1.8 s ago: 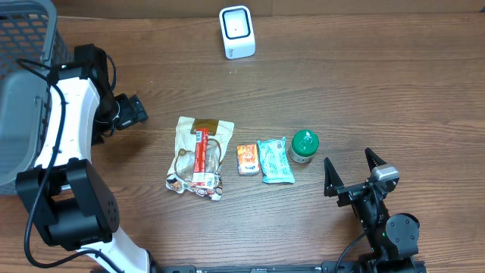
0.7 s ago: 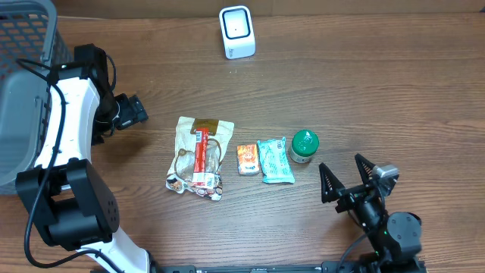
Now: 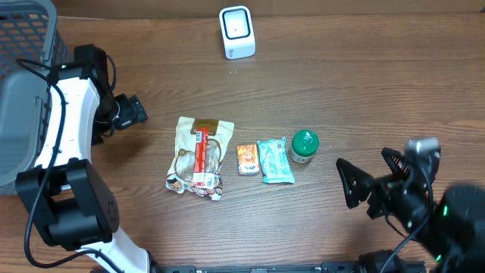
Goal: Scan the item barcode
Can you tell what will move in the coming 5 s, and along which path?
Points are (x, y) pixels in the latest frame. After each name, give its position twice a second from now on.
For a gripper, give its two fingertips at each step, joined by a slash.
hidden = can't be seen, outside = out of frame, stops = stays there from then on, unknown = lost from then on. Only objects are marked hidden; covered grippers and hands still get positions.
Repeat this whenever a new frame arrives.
right gripper: (339, 159)/(384, 149) (328, 154)/(355, 147) (317, 149)/(327, 144) (301, 154)/(304, 150) (262, 167)/(265, 161) (241, 174)/(245, 169) (239, 163)/(244, 158) (240, 156)/(247, 152) stops

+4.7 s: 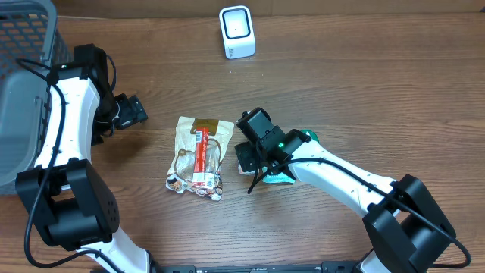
right gripper: (241, 157)/(250, 153) (238, 159)/(250, 154) (235, 161)/(249, 155) (233, 164)/(248, 158) (230, 167)/(247, 159) (230, 166)/(247, 159) (230, 166)/(247, 159) (229, 165)/(246, 157) (228, 161)/(244, 154) (226, 157)/(242, 151) (225, 152)/(239, 147)

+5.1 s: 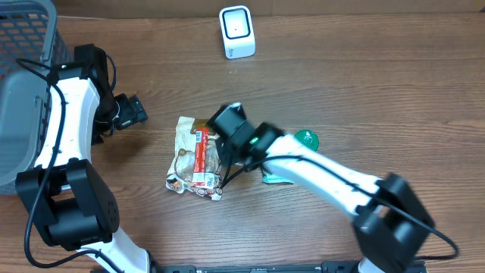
right gripper: (224, 152)/(239, 146) (231, 152)/(239, 147) (237, 153)/(239, 149) (232, 156)/(234, 152) (234, 157)/(235, 153) (237, 157)/(238, 153) (239, 150)/(246, 146) (235, 153)/(253, 146) (231, 162)/(257, 152) (232, 162)/(260, 153) (233, 148)/(276, 139)

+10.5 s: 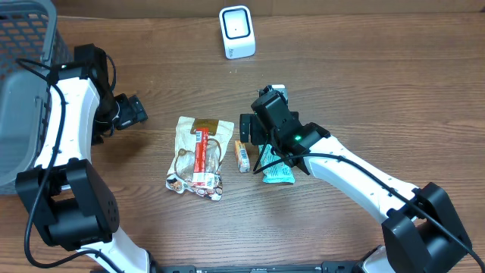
right gripper: (243, 130)/(293, 123) (243, 130)/(293, 123) (243, 130)/(293, 123) (243, 130)/(293, 123) (243, 130)/(293, 123) (243, 130)/(293, 123) (243, 130)/(293, 123) (243, 130)/(293, 123) (243, 130)/(293, 123) (253, 143)/(277, 136) (230, 162)/(250, 153)

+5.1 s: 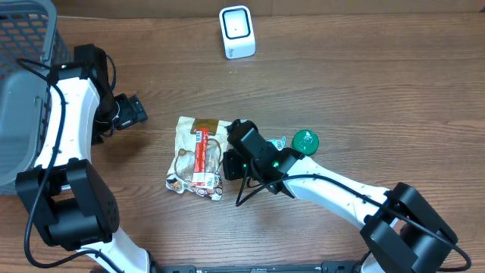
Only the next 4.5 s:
small orange packet: hidden (242, 156) (231, 161) (231, 162) (231, 162) (231, 159) (236, 153) (240, 146) (247, 104) (256, 38)
right gripper: (226, 166)/(245, 157) (247, 145)/(258, 140) (234, 159)/(239, 151) (234, 160)/(239, 151) (235, 161)/(240, 153) (235, 159)/(239, 152) (240, 153)/(244, 147) (246, 147)/(248, 141) (253, 109)/(256, 103) (263, 51)/(266, 44)

